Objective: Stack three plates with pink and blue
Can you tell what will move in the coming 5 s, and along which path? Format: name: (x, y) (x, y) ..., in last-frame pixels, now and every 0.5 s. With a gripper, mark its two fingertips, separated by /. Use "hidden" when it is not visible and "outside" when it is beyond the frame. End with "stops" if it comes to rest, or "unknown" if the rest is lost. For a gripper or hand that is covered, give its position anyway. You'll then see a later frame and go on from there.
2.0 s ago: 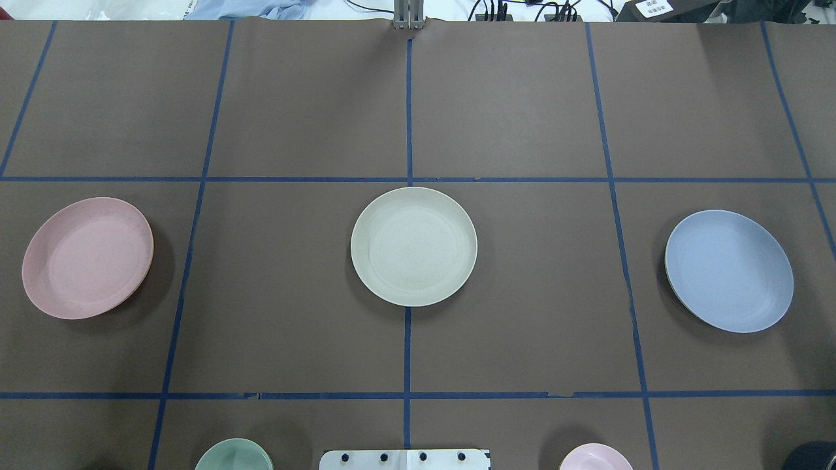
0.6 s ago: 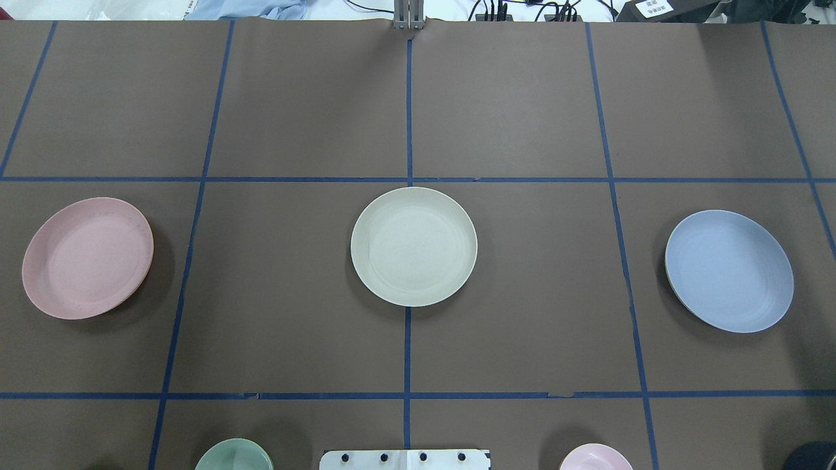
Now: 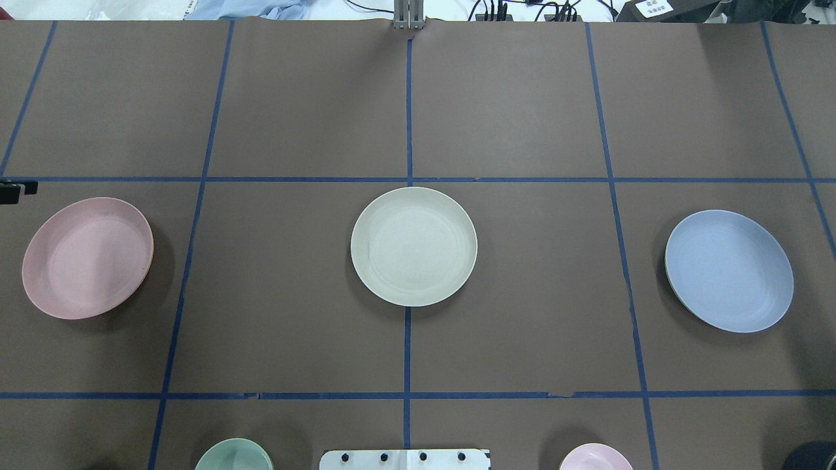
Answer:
pink plate: (88, 257) (89, 257) (95, 259) (136, 250) (212, 230) (289, 211) (347, 231) (403, 252) (421, 255) stops
robot's left gripper: outside/(37, 189) (8, 227)/(48, 238) (30, 242)/(59, 249) (64, 245)/(66, 246) (96, 203)/(98, 203) (223, 188)/(225, 189) (334, 235)/(336, 235) (353, 247)/(356, 247) (360, 245)/(364, 245) (323, 231)/(370, 233) (274, 209)/(325, 218)

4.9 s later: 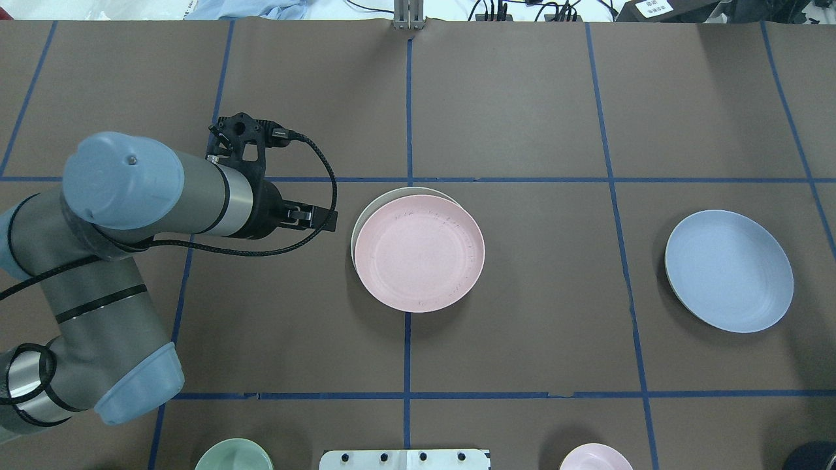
blue plate: (729, 270) (729, 270) (729, 270) (729, 270) (729, 270) (730, 270) (731, 276) (719, 273) (663, 221) (558, 185) (478, 193)
robot's left gripper: (280, 213)/(332, 221) (227, 174)/(276, 193) (106, 106)/(150, 139) (65, 96)/(107, 133) stops
robot's right gripper: outside outside outside (809, 274)/outside (791, 279)/(818, 280) (784, 283)/(805, 283) (776, 278)/(794, 278) (775, 270)/(778, 270) (726, 214)/(728, 215) (628, 181)/(630, 181) (525, 210)/(527, 211)

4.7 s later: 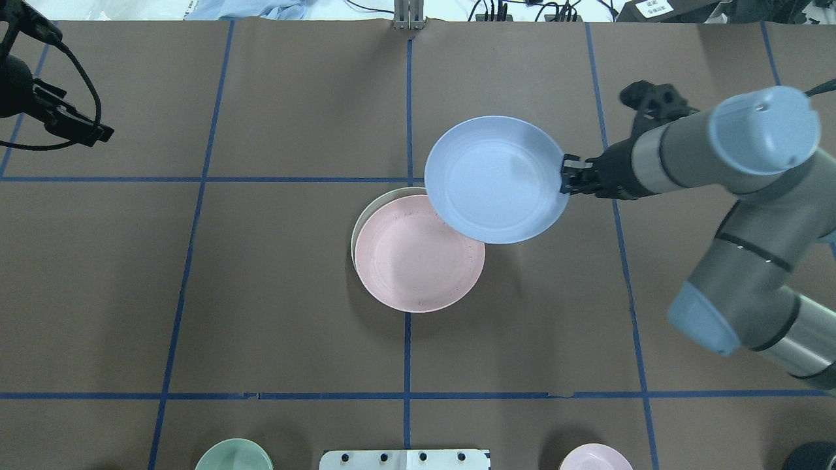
blue plate: (496, 179) (461, 207) (426, 235) (417, 242) stops
robot's left gripper: (65, 99)/(109, 134) (65, 100)/(108, 135) (65, 100)/(108, 135) (65, 100)/(109, 136) (65, 101)/(108, 136) (33, 103)/(80, 136) outside outside outside outside outside
robot's right gripper: (568, 188)/(570, 189) (508, 228)/(510, 228) (484, 247)/(487, 248) (475, 244)/(492, 248) (471, 221)/(521, 233) (547, 157)/(601, 163) (706, 125)/(763, 116) outside outside stops

